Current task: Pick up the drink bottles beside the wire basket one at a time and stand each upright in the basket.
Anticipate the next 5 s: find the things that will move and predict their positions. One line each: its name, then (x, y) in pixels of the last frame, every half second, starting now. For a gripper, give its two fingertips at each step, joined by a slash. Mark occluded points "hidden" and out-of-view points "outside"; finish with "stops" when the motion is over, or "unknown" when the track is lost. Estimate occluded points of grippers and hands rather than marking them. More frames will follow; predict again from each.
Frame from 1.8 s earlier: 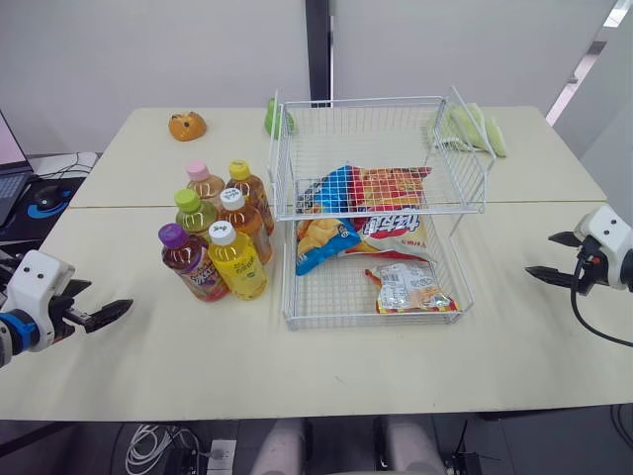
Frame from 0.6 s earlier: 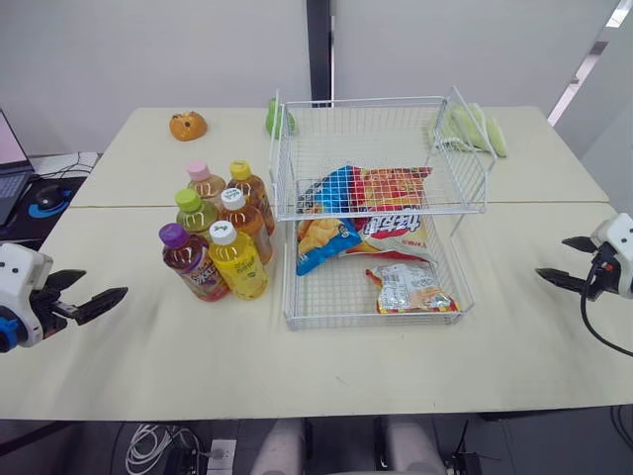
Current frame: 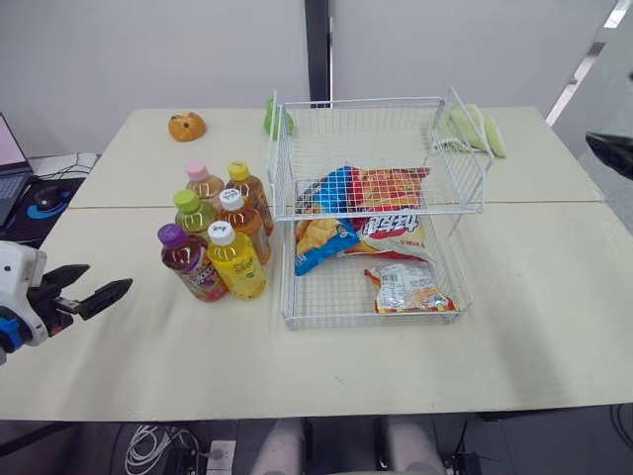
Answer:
purple-capped iced tea bottle: (198, 262) (198, 262) (198, 262) (198, 262) (198, 262) (198, 262) (199, 263) (133, 226) (91, 69) (329, 45) (418, 91)
left gripper: (90, 266)/(133, 280) (65, 291)/(114, 305) (91, 260)/(145, 272) (118, 230)/(177, 238) (146, 223)/(197, 231) (175, 216)/(218, 224) (181, 220)/(207, 226) (109, 167)/(137, 176) outside outside (435, 17)/(462, 38)
right gripper: (623, 84)/(586, 136) (411, 164)/(428, 243) (403, 171)/(422, 248) (394, 178)/(415, 252) (393, 175)/(414, 248) (392, 171)/(412, 244) (395, 168)/(414, 241) (428, 140)/(437, 207) (482, 120)/(478, 184) (514, 126)/(496, 188) (530, 137)/(498, 194)

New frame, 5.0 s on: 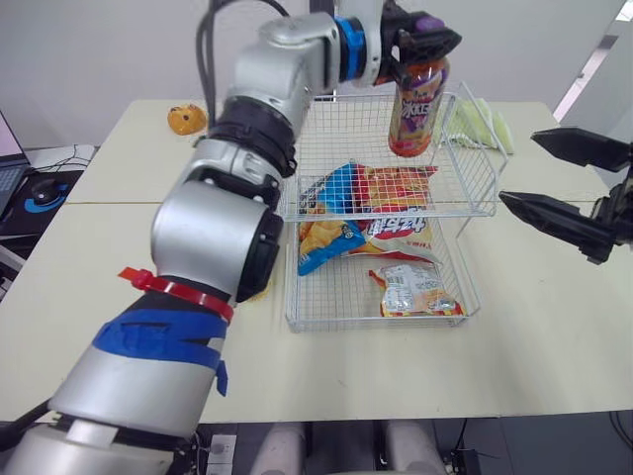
purple-capped iced tea bottle: (418, 91) (427, 102) (427, 106) stops
green-capped green tea bottle: hidden hidden (207, 226) (207, 226) (207, 226) (207, 226) (207, 226) (207, 226) (207, 226) (201, 231) (127, 81)
left gripper: (435, 17)/(462, 38) (454, 15)/(490, 38) (370, 5)/(407, 22) (198, 37)/(244, 65) (77, 154)/(129, 180) (61, 218)/(114, 237) (133, 189)/(184, 200) (171, 180)/(218, 186) (190, 190)/(221, 194) (178, 192)/(204, 200) (74, 2)/(103, 9)
right gripper: (530, 137)/(498, 194) (542, 132)/(506, 187) (546, 127)/(511, 184) (523, 133)/(499, 193) (468, 149)/(463, 216) (428, 161)/(434, 230) (422, 164)/(431, 235) (418, 153)/(421, 223) (418, 151)/(420, 222) (435, 139)/(431, 206) (468, 130)/(460, 196)

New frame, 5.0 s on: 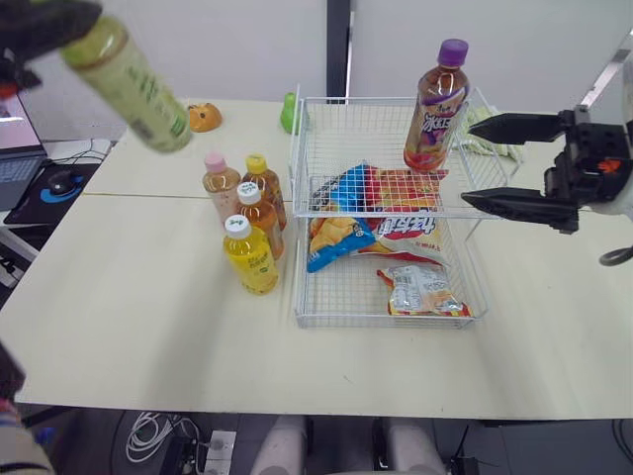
green-capped green tea bottle: (127, 81) (327, 47) (377, 104) stops
left gripper: (74, 2)/(103, 9) outside (381, 37)/(404, 59) (362, 14)/(392, 33) (272, 7)/(313, 33) (116, 87)/(168, 119) (89, 206)/(138, 223) (109, 201)/(158, 216) (148, 161)/(196, 169) (180, 148)/(224, 154) (195, 154)/(222, 157)
right gripper: (468, 130)/(460, 196) (498, 131)/(480, 195) (529, 117)/(497, 179) (535, 113)/(502, 176) (523, 109)/(495, 173) (459, 125)/(444, 191) (413, 149)/(406, 214) (403, 149)/(393, 211) (413, 138)/(399, 202) (411, 149)/(400, 218) (411, 148)/(399, 216)

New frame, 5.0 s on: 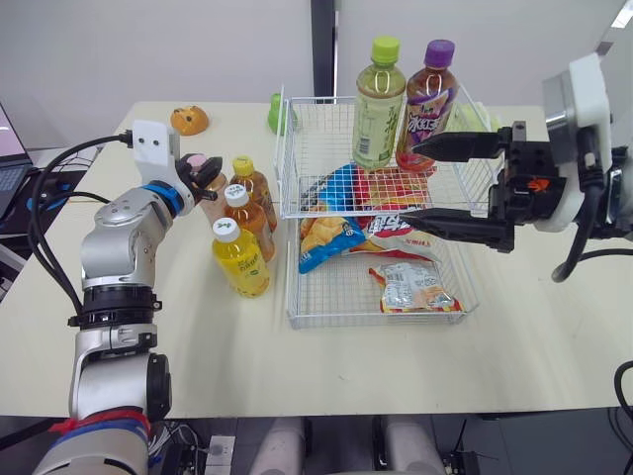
pink-capped tea bottle: (212, 195) (169, 176) (212, 66) (296, 75) (323, 94) (322, 98) (321, 98) (321, 98) (329, 100) stops
left gripper: (195, 154)/(222, 157) (148, 128)/(177, 135) outside (321, 5)/(348, 19) (329, 19)/(357, 39) (300, 5)/(333, 11) (169, 46)/(215, 84) (111, 187)/(162, 218) (157, 204)/(209, 225) (197, 213)/(248, 224) (219, 215)/(253, 221)
right gripper: (411, 148)/(399, 216) (438, 128)/(421, 192) (474, 113)/(454, 178) (501, 108)/(474, 173) (521, 91)/(486, 153) (529, 81)/(490, 144) (497, 103)/(469, 174) (439, 142)/(442, 216) (429, 150)/(435, 224) (422, 154)/(433, 229) (422, 153)/(432, 227)

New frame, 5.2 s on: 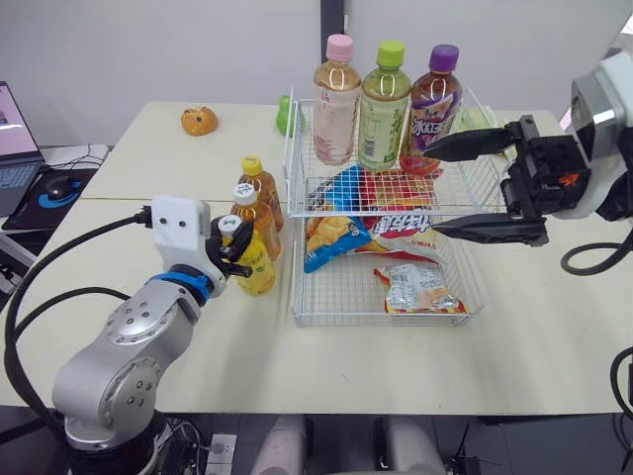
white-capped yellow drink bottle: (247, 257) (161, 180) (295, 84) (390, 117) (423, 134) stops
white-capped orange drink bottle: (252, 226) (252, 226) (252, 226) (252, 226) (252, 226) (252, 226) (252, 226) (252, 226) (252, 226) (257, 225) (222, 172)
left gripper: (228, 217)/(252, 221) (127, 126)/(160, 137) outside (425, 40)/(454, 72) (445, 55)/(474, 90) (413, 12)/(438, 56) (213, 45)/(250, 93) (155, 177)/(197, 204) (222, 189)/(269, 199) (236, 188)/(278, 191) (192, 117)/(232, 122)
right gripper: (422, 152)/(431, 227) (460, 137)/(459, 208) (494, 134)/(487, 202) (519, 130)/(504, 198) (524, 133)/(506, 200) (527, 132)/(507, 199) (493, 133)/(480, 205) (425, 158)/(428, 235) (425, 156)/(428, 232) (424, 156)/(426, 232) (441, 149)/(439, 222)

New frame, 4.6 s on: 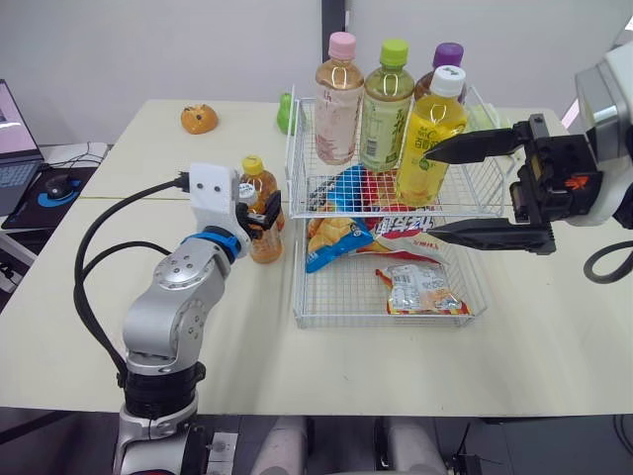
white-capped orange drink bottle: (258, 225) (213, 159) (206, 89) (324, 99) (369, 130) (372, 133) (372, 135) (378, 135) stops
left gripper: (238, 188)/(280, 190) (180, 99)/(220, 105) (133, 28)/(172, 37) (374, 50)/(404, 79) (380, 53)/(408, 82) (356, 30)/(385, 65) (289, 24)/(324, 61) (165, 112)/(213, 137) (132, 157)/(182, 176) (207, 152)/(250, 167) (240, 149)/(281, 160)
right gripper: (423, 155)/(425, 232) (445, 147)/(443, 220) (467, 140)/(460, 209) (485, 127)/(470, 195) (495, 121)/(477, 190) (498, 121)/(479, 191) (489, 129)/(471, 200) (454, 160)/(438, 232) (443, 170)/(426, 244) stops

